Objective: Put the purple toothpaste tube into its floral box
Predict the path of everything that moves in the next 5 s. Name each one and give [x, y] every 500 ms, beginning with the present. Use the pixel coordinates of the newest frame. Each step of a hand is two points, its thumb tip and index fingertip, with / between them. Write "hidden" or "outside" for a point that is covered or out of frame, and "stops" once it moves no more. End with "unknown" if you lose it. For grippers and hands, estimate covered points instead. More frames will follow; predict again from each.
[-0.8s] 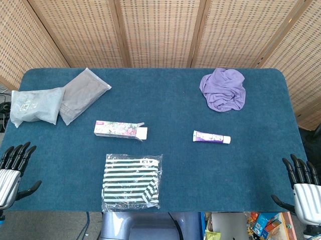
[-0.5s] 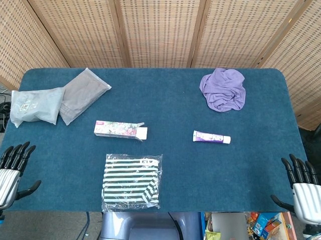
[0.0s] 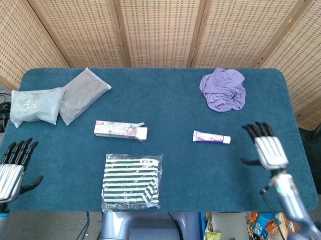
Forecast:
purple toothpaste tube: [212, 137] [212, 137] [212, 137] [212, 137] [211, 136] [212, 137] [221, 142] [227, 144] [228, 143] [228, 142] [219, 123]
floral toothpaste box: [120, 130] [120, 130] [120, 130] [120, 130] [120, 130] [120, 130] [120, 130] [120, 130] [123, 127] [126, 123] [132, 124]
left robot hand: [43, 176]/[38, 142] [40, 172]/[34, 137] [39, 170]/[33, 136] [39, 170]/[32, 135] [42, 166]/[37, 131] [55, 152]/[58, 119] [85, 143]/[95, 115] [106, 139]/[118, 114] [114, 137]/[122, 115] [119, 133]/[122, 115] [126, 136]/[129, 116]
right robot hand: [241, 160]/[243, 127] [217, 151]/[217, 127] [210, 146]/[211, 129] [213, 144]/[215, 130] [213, 142]/[215, 130] [216, 142]/[217, 130] [225, 147]/[226, 135] [231, 149]/[232, 137] [232, 148]/[233, 136] [232, 146]/[232, 135] [225, 128]/[223, 114]

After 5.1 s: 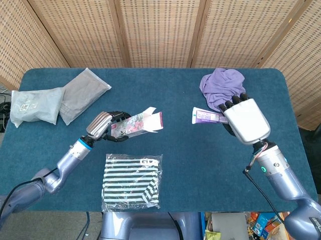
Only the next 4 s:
purple toothpaste tube: [217, 118] [196, 119] [183, 119] [184, 121] [172, 125] [166, 127] hidden hidden hidden
floral toothpaste box: [134, 125] [143, 127] [150, 126] [151, 125] [152, 126] [155, 128] [158, 127] [142, 124] [125, 131]
left robot hand: [128, 137]/[131, 117] [137, 139]/[140, 119] [143, 137]/[147, 118] [144, 136]/[148, 116] [147, 137]/[151, 117] [150, 139]/[154, 119] [151, 139]/[155, 118] [134, 135]/[139, 116] [115, 140]/[122, 122]
right robot hand: [224, 124]/[221, 109] [200, 125]/[193, 110] [184, 124]/[177, 109] [184, 126]/[178, 112] [179, 130]/[174, 116] [174, 133]/[164, 112] [180, 127]/[164, 96] [217, 119]/[203, 84] [243, 143]/[238, 107]

